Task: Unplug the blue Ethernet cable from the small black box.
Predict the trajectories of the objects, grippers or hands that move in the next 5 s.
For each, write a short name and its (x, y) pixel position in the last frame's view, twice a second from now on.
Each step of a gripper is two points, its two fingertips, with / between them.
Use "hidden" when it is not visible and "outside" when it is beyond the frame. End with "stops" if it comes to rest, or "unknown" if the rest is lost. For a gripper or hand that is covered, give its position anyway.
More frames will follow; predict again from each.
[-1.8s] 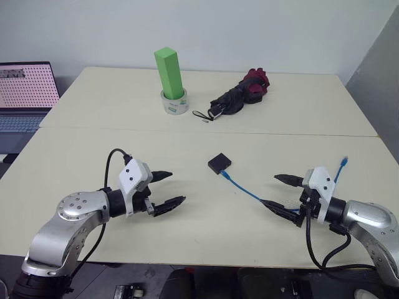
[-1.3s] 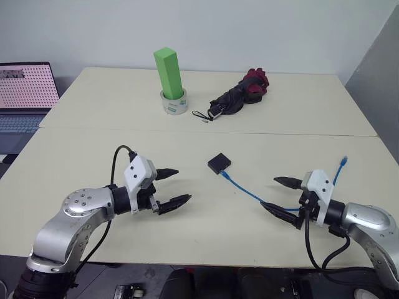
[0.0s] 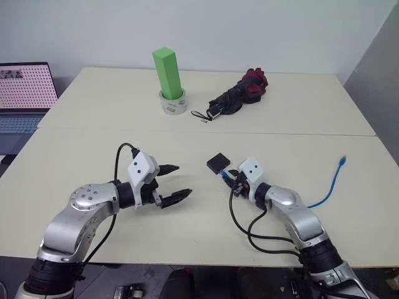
small black box: (219, 163) (219, 168) (204, 175) (203, 175) (205, 179) (207, 185) (207, 188) (207, 188) (207, 189) (207, 190) (208, 195)
blue Ethernet cable: (289, 201) (297, 199) (287, 191) (287, 191) (287, 192) (288, 194) (288, 195) (288, 196) (287, 197) (288, 198) (290, 201)
left gripper: (180, 168)/(192, 190) (184, 163)/(196, 176) (204, 168)/(210, 178) (206, 171)/(208, 173) (208, 175)/(209, 178) (210, 180)/(210, 184) (210, 183)/(210, 187) (210, 184)/(210, 188) (210, 185)/(210, 189) (210, 186)/(210, 189) (210, 190)/(210, 196)
right gripper: (227, 171)/(222, 176) (234, 173)/(233, 176) (222, 174)/(223, 180) (221, 174)/(223, 180) (229, 179)/(231, 196) (222, 183)/(220, 198) (219, 187)/(217, 198) (218, 191)/(218, 197) (222, 191)/(221, 199) (221, 192)/(220, 204) (220, 197)/(219, 207)

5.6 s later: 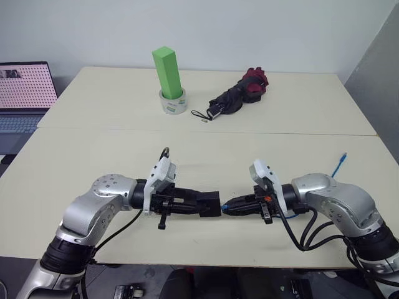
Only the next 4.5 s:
small black box: (209, 204) (209, 202) (206, 200) (204, 201) (201, 204) (198, 206) (197, 196) (180, 151) (151, 144) (151, 144)
blue Ethernet cable: (293, 206) (293, 206) (291, 204) (293, 204) (296, 204) (298, 205) (302, 189) (304, 186) stops
left gripper: (209, 200)/(209, 208) (208, 198)/(209, 206) (206, 195)/(207, 203) (203, 197)/(204, 205) (201, 199)/(202, 208) (198, 202)/(199, 211) (196, 191)/(198, 199) (178, 149)/(183, 154) (148, 141)/(155, 145) (137, 154)/(153, 164)
right gripper: (223, 205)/(223, 211) (223, 203)/(222, 209) (222, 199)/(220, 213) (224, 200)/(222, 213) (226, 202)/(224, 211) (228, 204)/(227, 210) (244, 155)/(242, 158) (249, 146)/(241, 161) (216, 158)/(210, 176) (242, 160)/(234, 176)

